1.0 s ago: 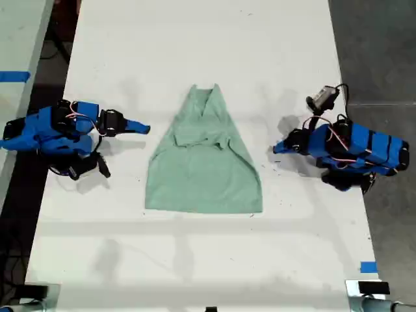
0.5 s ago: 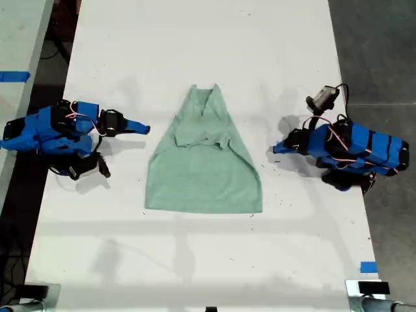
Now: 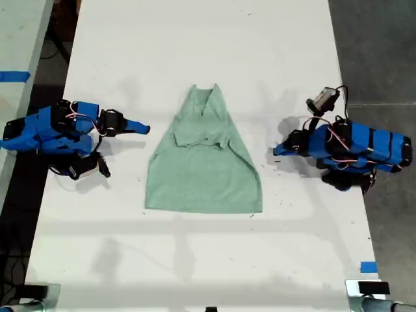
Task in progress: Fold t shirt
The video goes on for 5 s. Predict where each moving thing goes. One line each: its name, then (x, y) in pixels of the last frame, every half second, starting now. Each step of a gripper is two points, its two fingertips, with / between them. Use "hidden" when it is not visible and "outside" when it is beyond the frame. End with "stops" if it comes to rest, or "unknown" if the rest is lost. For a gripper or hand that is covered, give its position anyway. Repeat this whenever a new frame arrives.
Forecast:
robot's right gripper: (276, 150)/(276, 151) (262, 169)/(275, 171) (266, 170)/(267, 170) (263, 173)/(274, 174) (265, 173)/(266, 173) (222, 167)/(224, 167) (214, 169)/(229, 167) (261, 155)/(262, 155) (273, 155)/(274, 155) stops

